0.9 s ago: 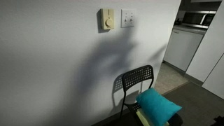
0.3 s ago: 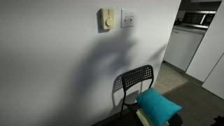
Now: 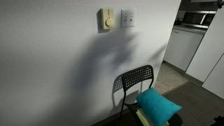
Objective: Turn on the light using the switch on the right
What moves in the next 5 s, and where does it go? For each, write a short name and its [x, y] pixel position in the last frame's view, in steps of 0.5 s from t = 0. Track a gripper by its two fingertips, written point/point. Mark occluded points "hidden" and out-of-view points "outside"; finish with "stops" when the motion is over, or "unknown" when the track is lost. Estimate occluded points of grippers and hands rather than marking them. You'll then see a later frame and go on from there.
black robot gripper: outside [207, 24]/[216, 31] [187, 19]/[200, 26] [179, 20]/[194, 27] [164, 22]/[180, 30] [150, 24]/[166, 31] [145, 25]/[160, 32] [142, 27]/[154, 35] [141, 23]/[151, 33] [137, 23]/[146, 32] [133, 22]/[142, 32]

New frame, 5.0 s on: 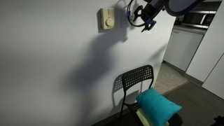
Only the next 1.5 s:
black robot gripper: [133, 22]/[142, 32] [132, 21]/[140, 31] [132, 17]/[140, 28] [132, 12]/[140, 23]

